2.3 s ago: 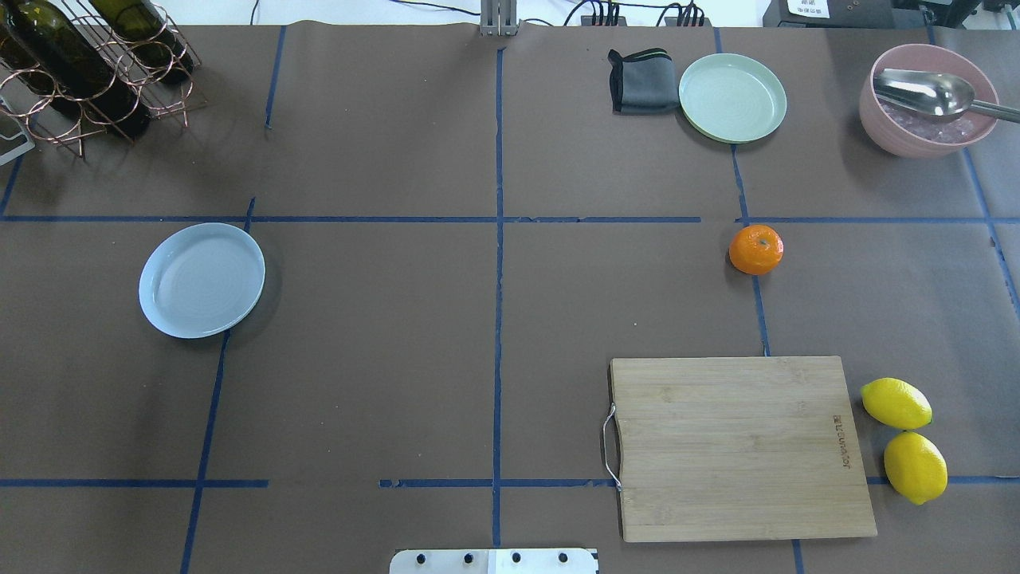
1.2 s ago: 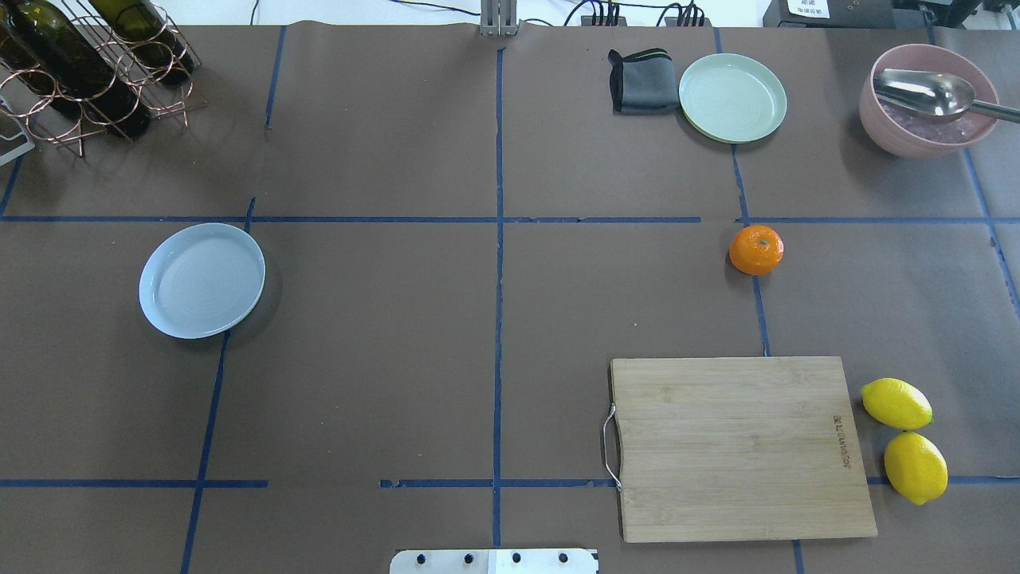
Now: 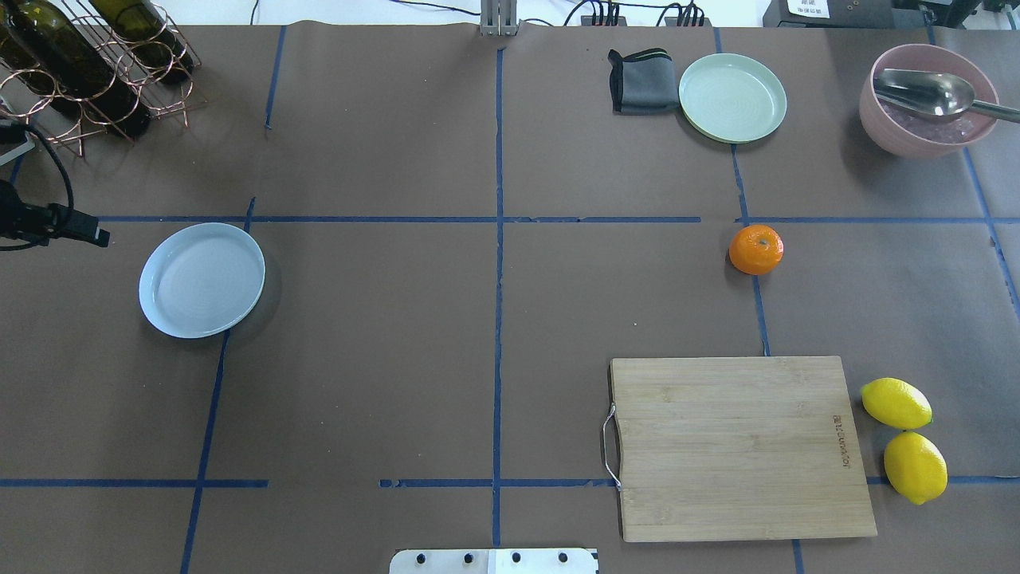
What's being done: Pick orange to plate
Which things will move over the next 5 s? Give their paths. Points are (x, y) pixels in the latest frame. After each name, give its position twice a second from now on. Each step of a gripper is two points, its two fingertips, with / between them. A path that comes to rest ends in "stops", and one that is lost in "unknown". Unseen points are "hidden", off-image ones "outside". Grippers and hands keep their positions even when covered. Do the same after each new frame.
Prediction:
light blue plate: (202, 281) (202, 281) (202, 281) (202, 281) (190, 287) (173, 291) (243, 268) (393, 232) (475, 246) (497, 268) (504, 276)
robot's left gripper: (61, 248)/(117, 248) (99, 281)/(154, 278) (112, 283)/(159, 281) (123, 283)/(159, 281) (138, 285)/(140, 284) (106, 282)/(107, 282) (197, 215)/(198, 215) (366, 246)/(367, 245) (422, 276)/(424, 276) (438, 293)/(439, 292) (400, 279)/(439, 257)
robot's right gripper: outside outside outside outside outside outside outside (949, 150)/(1005, 158) (884, 147)/(944, 157) (841, 161)/(903, 169) (796, 197)/(860, 199)

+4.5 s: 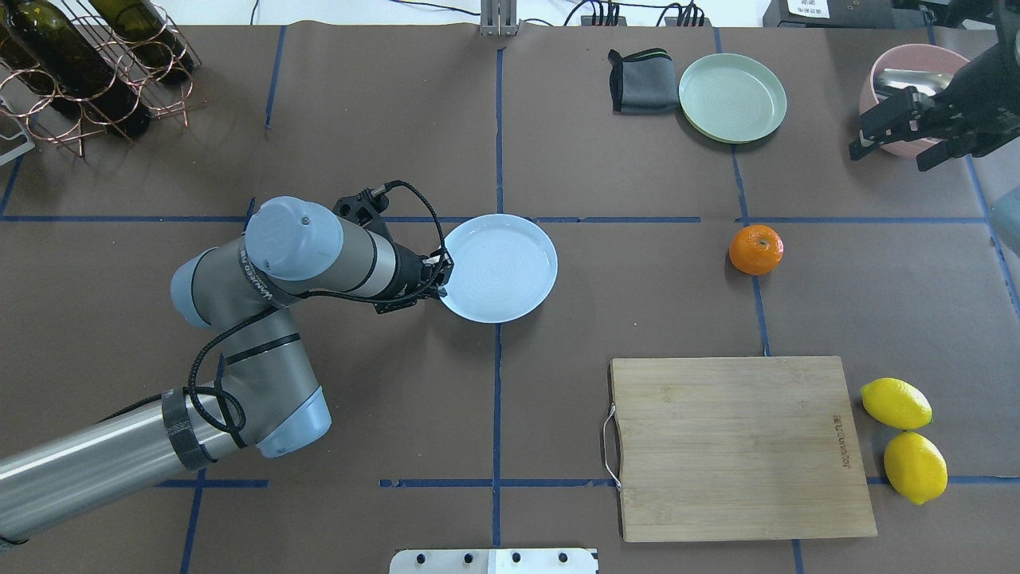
orange: (755, 250) (755, 250) (755, 250) (755, 250) (755, 250) (755, 250) (753, 249) (732, 238) (653, 241) (598, 250) (548, 258)
robot's left gripper: (438, 293)/(439, 292) (400, 279)/(439, 257) (337, 245)/(390, 222) (286, 219)/(342, 200) (260, 216)/(317, 198) (257, 217)/(315, 199) (257, 217)/(314, 199) (226, 198)/(288, 185) (96, 160)/(168, 170) outside outside
robot's right gripper: (841, 161)/(903, 169) (796, 197)/(860, 199) (748, 229)/(806, 228) (736, 243)/(793, 240) (732, 251)/(789, 247) (726, 250)/(781, 245) (728, 249)/(772, 245) (711, 236)/(754, 231) (631, 237)/(676, 234) (525, 255)/(571, 251) (489, 268)/(533, 262)

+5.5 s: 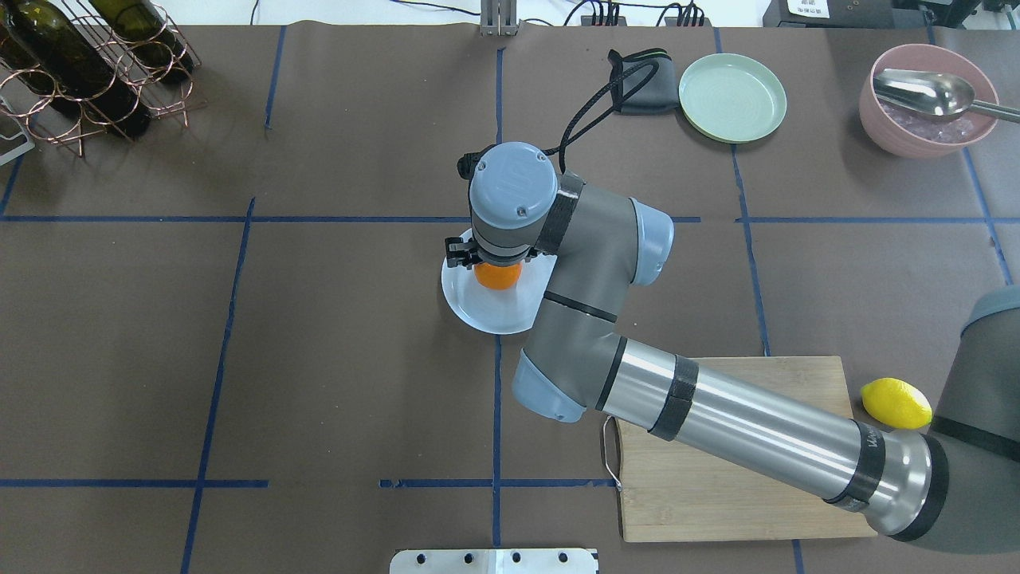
robot's right gripper: (468, 263)/(522, 255) (504, 232)/(566, 225) (704, 195)/(766, 177) (913, 173)/(969, 155) outside outside outside outside outside stops

